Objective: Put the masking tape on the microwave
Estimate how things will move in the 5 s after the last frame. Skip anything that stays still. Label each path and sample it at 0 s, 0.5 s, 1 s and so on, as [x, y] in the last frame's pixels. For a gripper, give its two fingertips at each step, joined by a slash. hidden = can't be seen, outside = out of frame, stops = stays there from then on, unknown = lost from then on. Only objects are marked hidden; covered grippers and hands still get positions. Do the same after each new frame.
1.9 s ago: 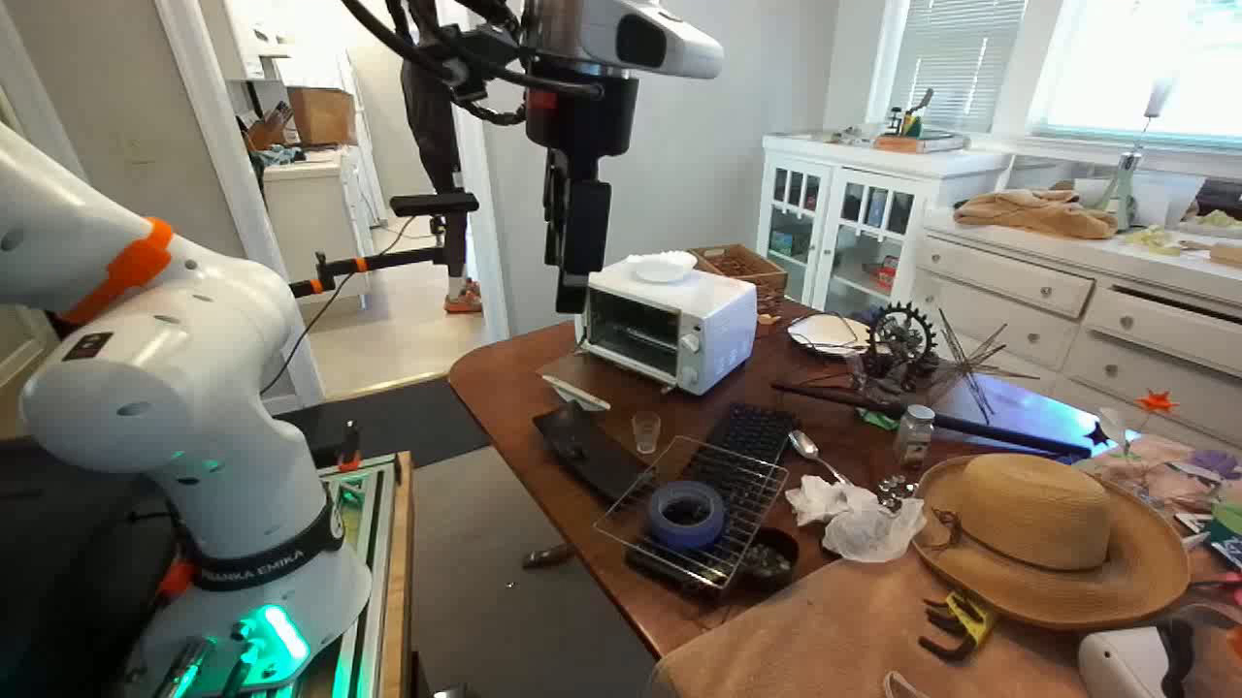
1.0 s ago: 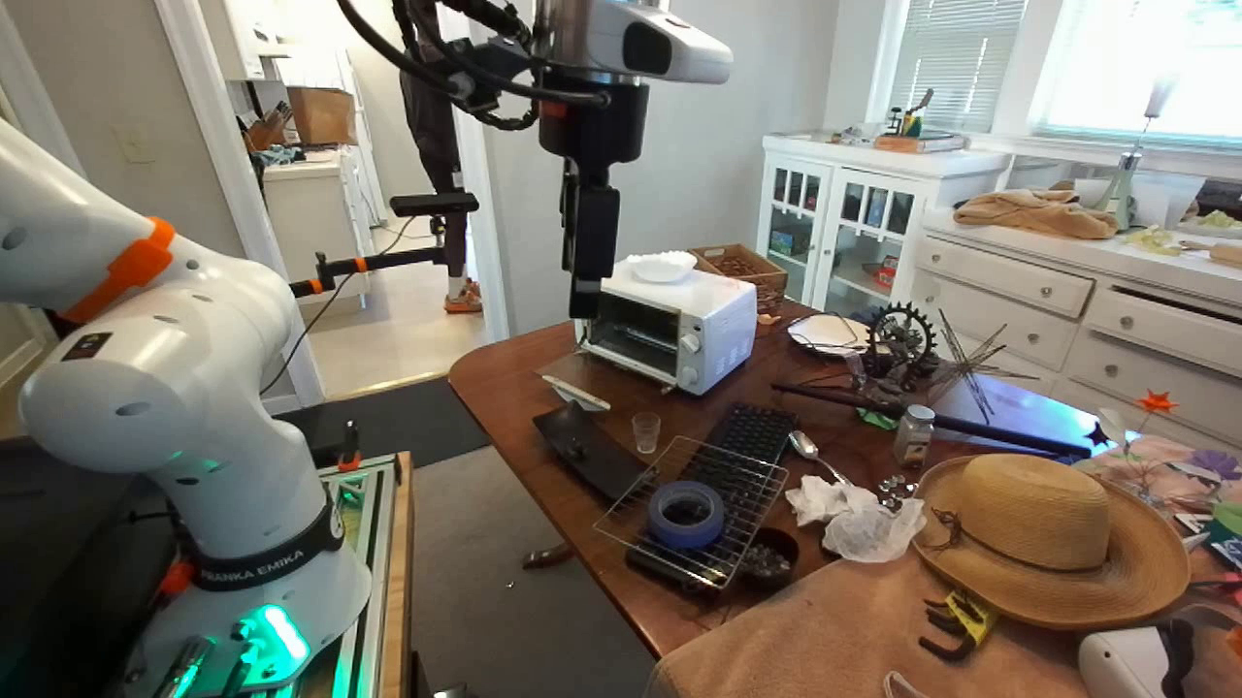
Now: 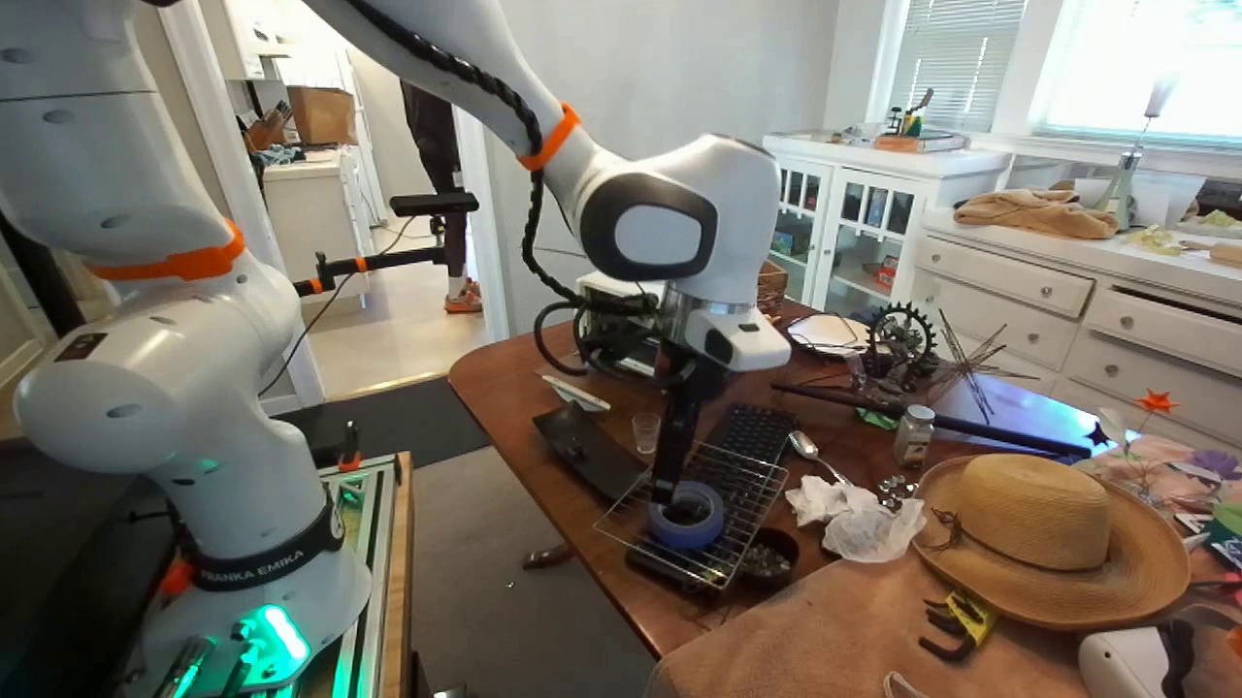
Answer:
blue masking tape roll: [685, 514] [685, 514] [685, 514] [685, 514] [685, 514] [685, 514] [679, 516] [680, 484] [689, 427] [698, 370] [697, 356]
gripper: [662, 502]/[673, 458] [634, 540]/[649, 503] [637, 544]/[653, 507] [660, 541]/[667, 506] [683, 532]/[685, 499] [684, 540]/[688, 506] [676, 556]/[680, 531] [675, 549]/[677, 540] [679, 497]/[679, 490] [703, 405]/[700, 400] [708, 380]/[704, 375]

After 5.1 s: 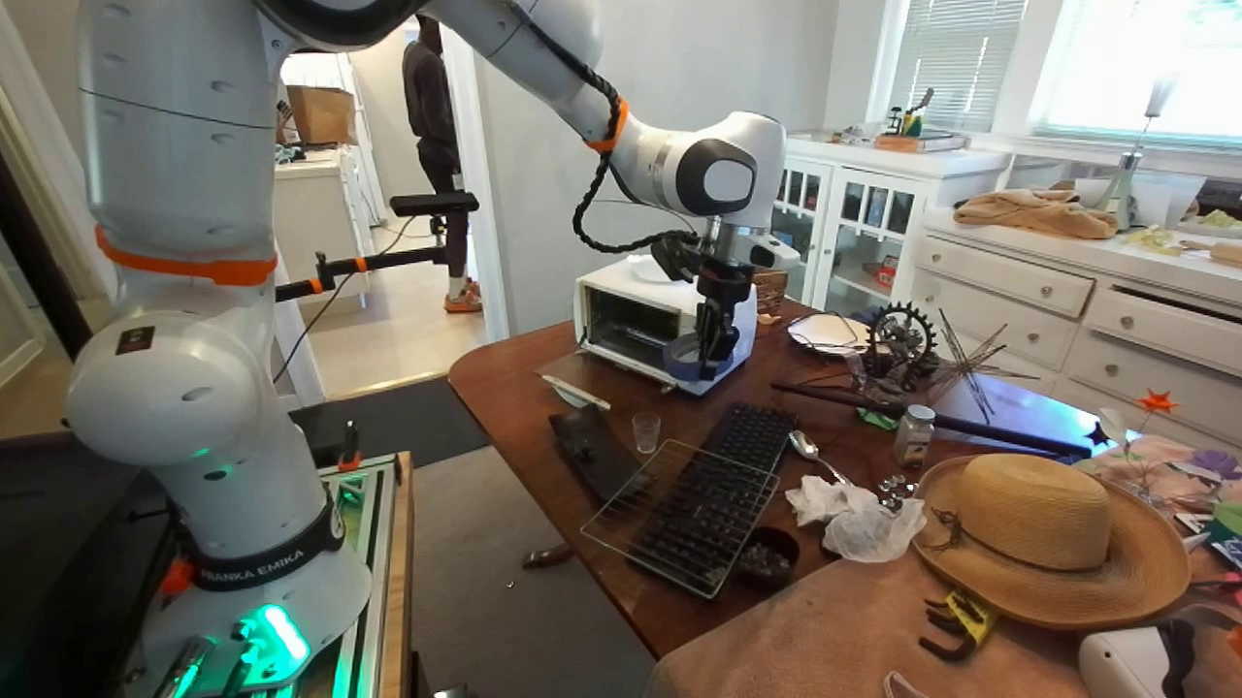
blue masking tape roll: [697, 357] [737, 323] [737, 304] [699, 295] [679, 289] [684, 287] [699, 281] [695, 291] stops
gripper: [708, 381]/[704, 375] [762, 340]/[756, 336] [765, 322]/[755, 319] [725, 313]/[715, 310] [707, 303]/[697, 301] [714, 300]/[704, 298] [729, 293]/[718, 292] [719, 309]/[709, 308] [723, 298]/[713, 299] [727, 293]/[712, 294] [742, 278]/[703, 283]

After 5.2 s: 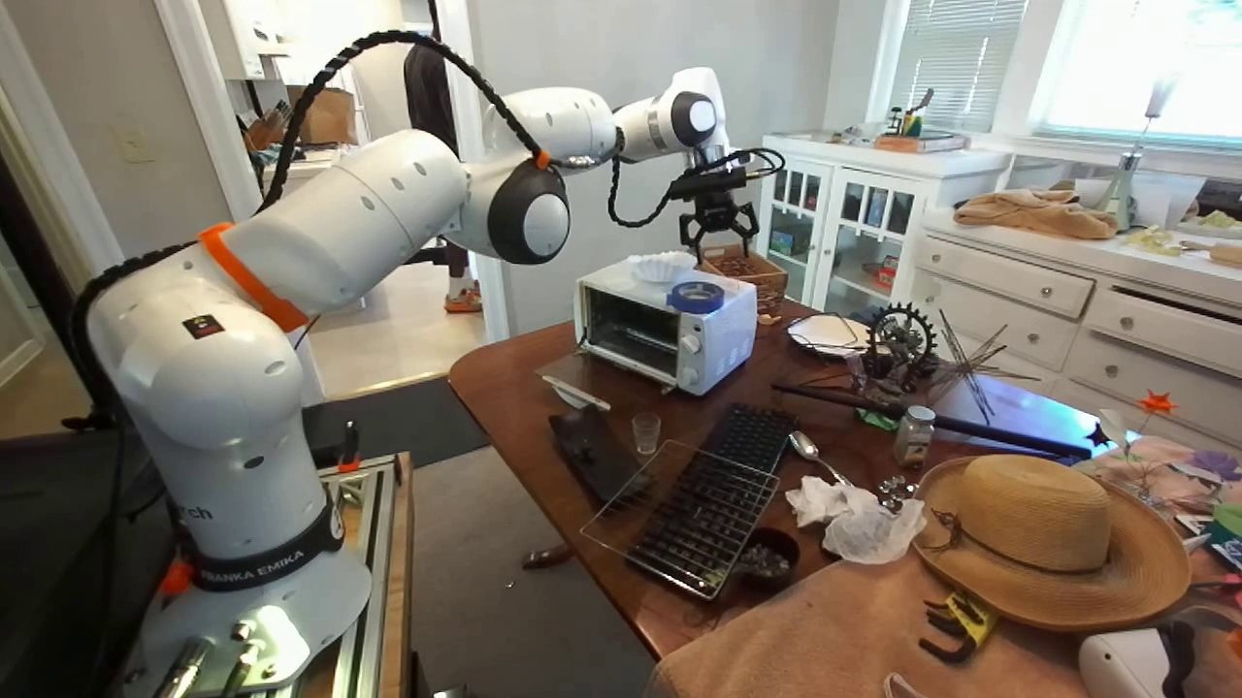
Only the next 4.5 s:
gripper: [748, 256]/[705, 263] [768, 222]/[727, 229] [773, 230]/[735, 234] [788, 227]/[756, 229] [786, 243]/[770, 240] [770, 264]/[771, 253] [767, 278]/[778, 268] [766, 278]/[777, 268] [752, 282]/[764, 278] [738, 284]/[757, 284]

